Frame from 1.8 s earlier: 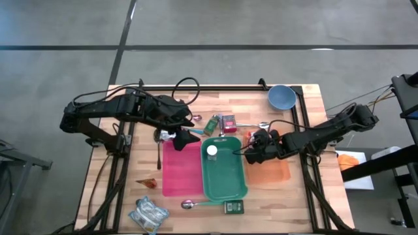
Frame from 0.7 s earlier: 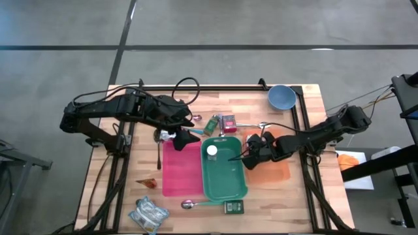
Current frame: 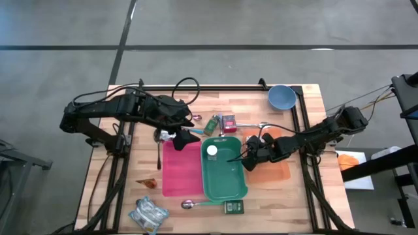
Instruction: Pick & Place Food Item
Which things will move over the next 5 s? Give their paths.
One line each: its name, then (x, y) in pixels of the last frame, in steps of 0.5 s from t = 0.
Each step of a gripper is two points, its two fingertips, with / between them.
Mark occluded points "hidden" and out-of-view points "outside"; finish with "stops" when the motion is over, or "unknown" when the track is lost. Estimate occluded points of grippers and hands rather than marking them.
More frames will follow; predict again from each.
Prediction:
robot's left gripper: (194, 126)/(199, 140) (194, 126)/(199, 140) (192, 126)/(198, 140) (189, 124)/(198, 134) (178, 111)/(190, 120) (170, 108)/(184, 117) (170, 105)/(182, 114) (170, 108)/(181, 118) (166, 111)/(175, 119) (169, 113)/(171, 115) (169, 113)/(169, 113)
robot's right gripper: (248, 150)/(248, 150) (247, 151)/(248, 150) (245, 155)/(250, 148) (245, 153)/(251, 146) (248, 151)/(253, 144) (255, 146)/(261, 139) (257, 149)/(262, 143) stops

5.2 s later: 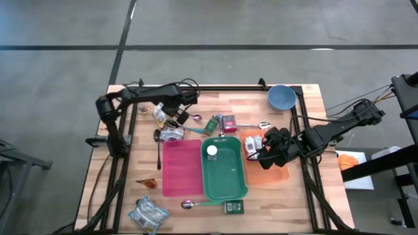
yellow snack bag: (165, 114) (166, 108) (178, 112) (187, 118) (196, 124) (204, 130) (208, 135) (207, 142) (209, 143) stops
robot's left gripper: (168, 111)/(168, 111) (167, 108)/(167, 108) (177, 111)/(177, 111) (190, 118)/(190, 118) (197, 121)/(197, 121) (202, 126)/(202, 126) (205, 133)/(205, 133) (204, 139)/(204, 139) (206, 139)/(206, 139) stops
robot's right gripper: (257, 150)/(262, 144) (255, 151)/(261, 144) (243, 140)/(248, 134) (238, 129)/(243, 123) (235, 125)/(239, 119) (233, 121)/(237, 115) (223, 133)/(227, 121) (223, 131)/(225, 116) (223, 134)/(222, 119) (219, 140)/(216, 125) (217, 144)/(214, 130)

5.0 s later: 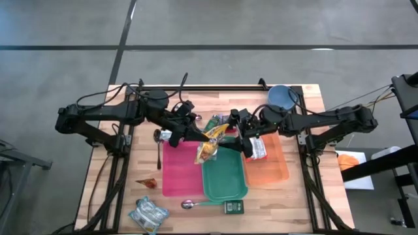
yellow snack bag: (210, 144) (209, 144) (210, 145) (210, 145) (210, 145) (209, 144) (209, 145) (209, 146) (213, 145) (228, 138) (245, 133)
robot's left gripper: (208, 140)/(208, 140) (208, 140)/(208, 140) (208, 140)/(208, 140) (209, 138)/(208, 139) (210, 136)/(208, 139) (210, 137)/(206, 142) (209, 137)/(206, 142) (209, 136)/(207, 139) (204, 129)/(201, 132) (197, 123)/(196, 125) (194, 120)/(193, 122)
robot's right gripper: (217, 144)/(214, 130) (217, 141)/(216, 135) (219, 141)/(217, 136) (220, 141)/(217, 136) (220, 142)/(218, 137) (220, 142)/(217, 137) (220, 143)/(218, 139) (219, 141)/(219, 140) (219, 142)/(219, 141) (230, 132)/(230, 132) (254, 132)/(255, 132)

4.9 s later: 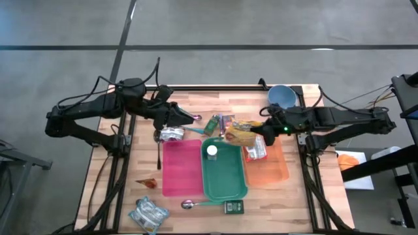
yellow snack bag: (241, 133) (260, 135) (271, 143) (269, 156) (265, 164) (262, 165) (259, 166) stops
robot's right gripper: (251, 130)/(251, 130) (270, 136)/(270, 136) (275, 139)/(275, 139) (271, 152)/(271, 152) (265, 164)/(265, 164) (260, 164)/(260, 164) (254, 162)/(254, 162) (252, 163)/(252, 163) (251, 163)/(250, 162) (251, 164)/(247, 155) (251, 162)/(249, 152)

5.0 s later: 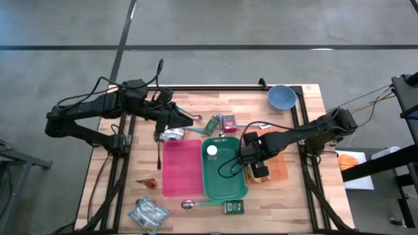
robot's left gripper: (193, 121)/(193, 124) (193, 121)/(193, 124) (193, 122)/(193, 125) (193, 122)/(193, 125) (190, 125)/(191, 128) (171, 125)/(177, 129) (167, 148)/(170, 154) (155, 172)/(155, 181) (146, 178)/(146, 187) (147, 175)/(147, 184) (145, 174)/(145, 182)
robot's right gripper: (251, 162)/(249, 152) (252, 167)/(252, 167) (251, 168)/(251, 168) (251, 167)/(251, 167) (248, 161)/(248, 161) (249, 155)/(249, 155) (246, 161)/(247, 155) (245, 155)/(249, 144) stops

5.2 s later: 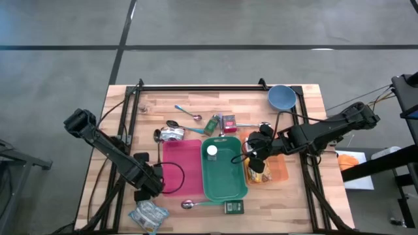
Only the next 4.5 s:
small orange-brown cone-shaped item: hidden hidden (152, 178) (171, 164) (194, 156) (207, 158) (211, 159) (213, 160) (213, 162) (212, 163)
robot's left gripper: (145, 176)/(145, 180) (147, 180)/(147, 180) (146, 174)/(146, 174) (161, 158)/(161, 158) (190, 156)/(190, 156) (200, 155)/(200, 155) (209, 159)/(209, 159) stops
robot's right gripper: (245, 155)/(248, 144) (245, 155)/(248, 144) (245, 155)/(249, 144) (246, 152)/(251, 142) (252, 149)/(258, 140) (259, 144)/(265, 136) (259, 142)/(266, 134) (259, 137)/(267, 131) stops

